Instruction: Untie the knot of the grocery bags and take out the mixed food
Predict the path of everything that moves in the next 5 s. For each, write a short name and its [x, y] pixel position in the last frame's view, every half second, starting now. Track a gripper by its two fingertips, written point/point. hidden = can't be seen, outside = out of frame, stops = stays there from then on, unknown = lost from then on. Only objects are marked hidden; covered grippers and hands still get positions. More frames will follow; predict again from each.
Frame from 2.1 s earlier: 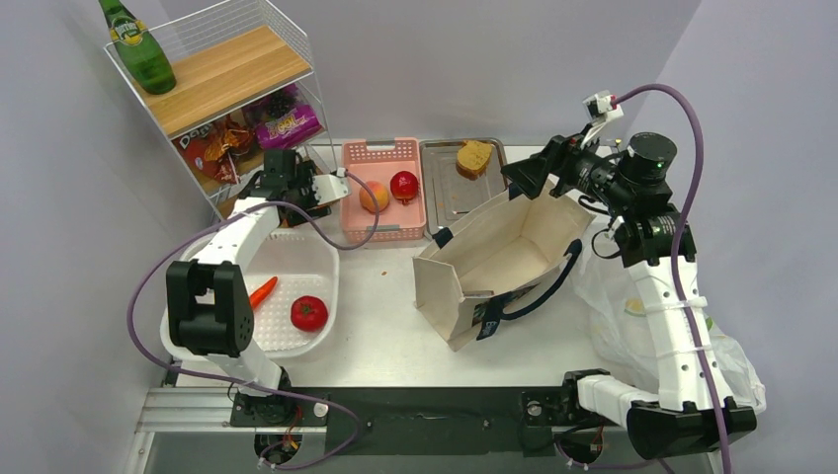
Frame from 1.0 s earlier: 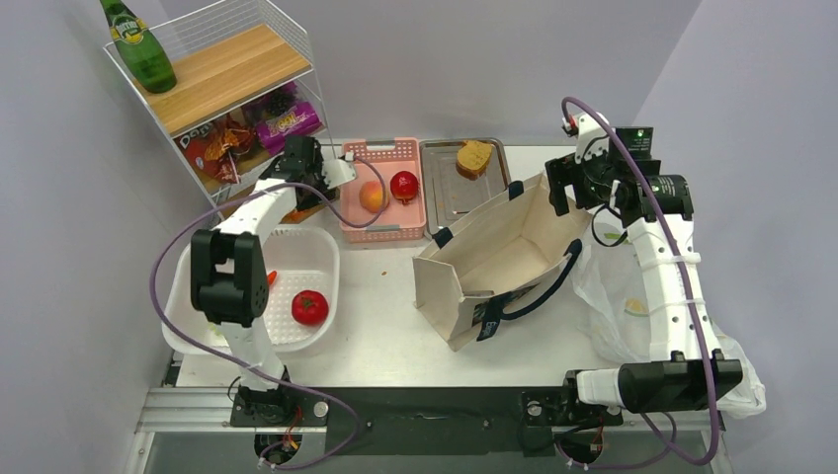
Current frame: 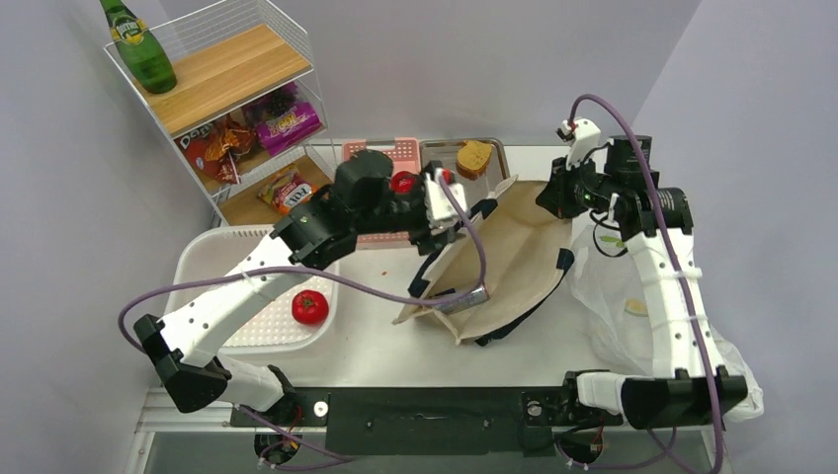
slim blue and silver drink can: [461, 300] [461, 301] [462, 301] hidden hidden hidden [492, 237] [476, 217] [484, 171] [480, 130] [502, 137]
robot's left gripper: [458, 195]/[465, 234] [487, 255]/[485, 288] [542, 240]/[540, 270] [458, 269]/[462, 303] [451, 283]/[456, 311] [456, 288]/[461, 308] [479, 247]/[486, 266] [467, 222]/[475, 243] [480, 168]/[492, 192] [484, 123]/[501, 139] [511, 140]/[526, 157]
robot's right gripper: [536, 200]/[538, 199] [528, 204]/[531, 204] [535, 203]/[538, 202] [532, 208]/[535, 208] [528, 217]/[531, 217] [535, 216]/[538, 216] [537, 214]/[541, 213] [527, 199]/[555, 192] [504, 183]/[530, 165] [490, 180]/[516, 161] [479, 178]/[499, 164]

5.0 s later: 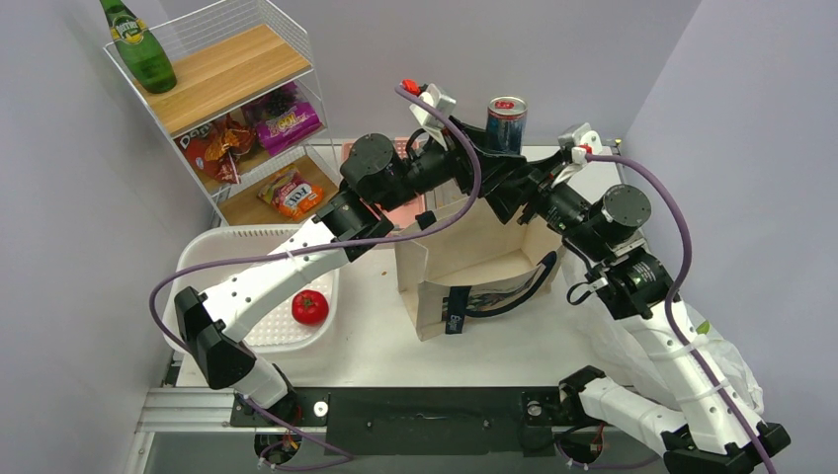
slim blue and silver drink can: [504, 138] [501, 151] [499, 158] [495, 160] [490, 162] [448, 126] [321, 33] [292, 30] [267, 31] [243, 31] [238, 30]
robot's left gripper: [511, 140]/[526, 157] [506, 150]/[520, 169] [483, 124]/[503, 152] [487, 127]/[508, 153] [490, 129]/[503, 144] [439, 91]/[459, 105] outside outside [215, 3]/[247, 1] [214, 21]/[255, 15] [229, 70]/[271, 64]
robot's right gripper: [479, 178]/[498, 165] [478, 190]/[497, 175] [478, 196]/[497, 183] [476, 198]/[495, 183] [473, 200]/[491, 184] [472, 198]/[504, 172] [479, 193]/[512, 170] stops

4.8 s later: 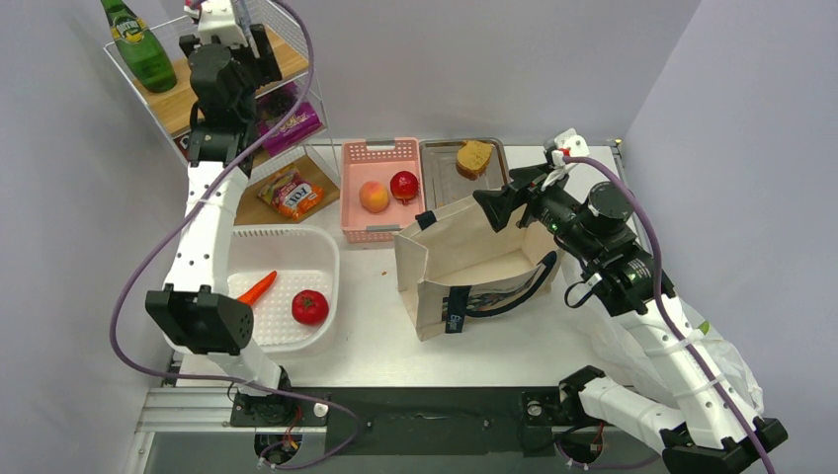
white plastic bag: [659, 327] [659, 327] [659, 327] [655, 327] [652, 326] [623, 256] [579, 141] [543, 154] [510, 208] [478, 259] [479, 256]
robot's left gripper: [222, 52]/[264, 46] [246, 97]/[290, 99] [335, 136]/[368, 163] [361, 145]/[390, 177] [366, 143]/[394, 174] [373, 119]/[404, 146] [377, 120]/[408, 143] [342, 119]/[376, 136] [338, 121]/[372, 137] [331, 119]/[366, 134] [331, 119]/[366, 134]
robot's right gripper: [475, 191]/[508, 171] [480, 194]/[515, 173] [637, 212]/[685, 214] [639, 321]/[679, 320] [634, 353]/[645, 352] [699, 231]/[703, 231] [622, 89]/[625, 88] [522, 204]/[525, 203] [516, 268]/[517, 265] [519, 268]/[523, 255] [523, 221]/[548, 191]

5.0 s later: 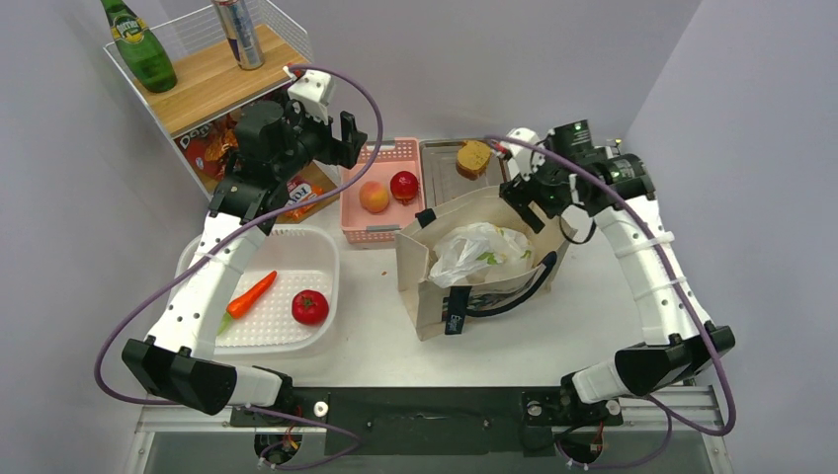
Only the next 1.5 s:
robot's left gripper: [331, 119]/[366, 134] [332, 119]/[366, 135] [327, 132]/[361, 148] [311, 145]/[346, 162]
robot's right gripper: [523, 219]/[549, 189] [477, 256]/[481, 238] [484, 286]/[487, 277] [493, 231]/[517, 199]

